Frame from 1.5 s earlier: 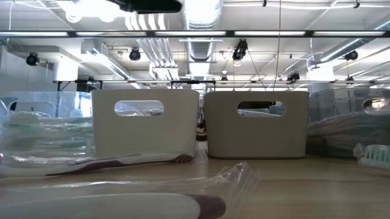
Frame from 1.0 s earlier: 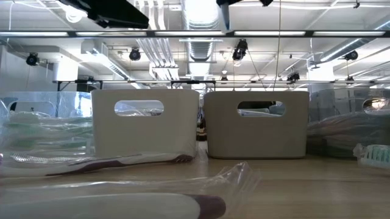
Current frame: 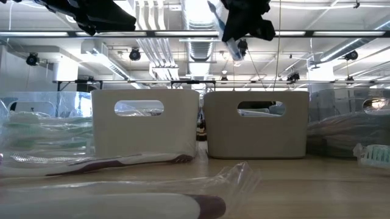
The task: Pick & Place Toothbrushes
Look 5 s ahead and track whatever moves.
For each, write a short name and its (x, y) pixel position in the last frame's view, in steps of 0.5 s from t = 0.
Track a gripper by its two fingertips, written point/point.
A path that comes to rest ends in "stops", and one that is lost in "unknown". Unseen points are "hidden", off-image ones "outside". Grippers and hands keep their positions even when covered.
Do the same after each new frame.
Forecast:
blue wrapped toothbrush: (224, 31) (224, 38) (224, 45) (227, 51) (233, 55) (239, 60) (245, 80) (251, 77) (252, 93) (257, 105) (259, 111)
robot's right gripper: (225, 41)/(227, 43) (225, 58)/(226, 60) (223, 57)/(225, 58) (230, 61)/(232, 63) (245, 77)/(246, 78) (242, 71)/(244, 73) (257, 89)/(258, 89) (261, 82)/(263, 83) (266, 96)/(268, 96) (268, 115)/(270, 116) (259, 114)/(266, 117)

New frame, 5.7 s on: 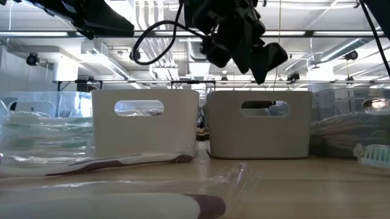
robot's left gripper: (133, 33)/(133, 27) (133, 33)/(133, 27) (133, 32)/(133, 26) (133, 33)/(133, 24) (127, 51)/(118, 39) (117, 31)/(87, 9) (116, 29)/outside (72, 59)/outside (3, 67)/outside (46, 121)/outside outside
robot's right gripper: (246, 72)/(261, 82) (234, 20)/(243, 30) outside outside outside (269, 1)/(269, 1) outside stops

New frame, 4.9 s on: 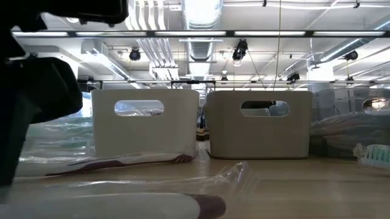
purple and white wrapped toothbrush: (104, 206) (104, 193) (104, 181) (99, 125) (89, 3) hidden hidden hidden hidden hidden hidden
robot's left gripper: (3, 189)/outside outside outside outside outside outside outside outside outside outside outside

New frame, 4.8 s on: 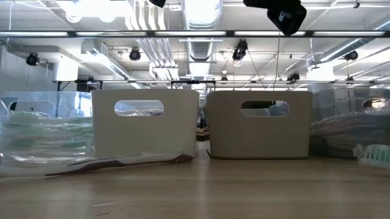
robot's left gripper: outside outside outside outside/(156, 5) (136, 22)/(138, 25) outside outside outside outside outside outside
robot's right gripper: outside/(245, 0) outside outside (274, 3)/(273, 5) outside outside outside outside outside outside outside

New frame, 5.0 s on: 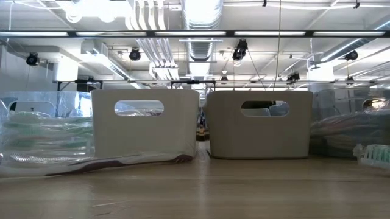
purple and white wrapped toothbrush: hidden hidden hidden hidden (171, 1) (173, 21) (174, 52) (161, 76) (151, 94) (150, 103) (150, 108)
robot's left gripper: outside outside outside outside outside (181, 16)/(183, 15) (177, 54)/(179, 53) (165, 78)/(167, 77) (151, 97)/(153, 96) (156, 100)/(158, 99) (156, 110)/(159, 109)
robot's right gripper: outside outside outside outside (283, 3)/(281, 13) (293, 5)/(292, 12) (299, 22)/(299, 26) (300, 24)/(300, 27) (301, 26)/(301, 28) (300, 29)/(300, 32) (300, 32)/(300, 34)

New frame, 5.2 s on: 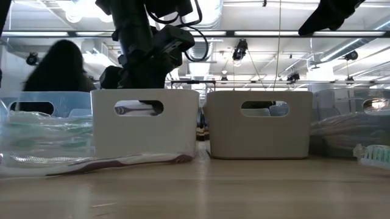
robot's left gripper: (155, 111)/(159, 109) (153, 108)/(164, 101) (142, 70)/(154, 57) (110, 31)/(122, 9) outside outside outside (52, 15)/outside outside outside outside

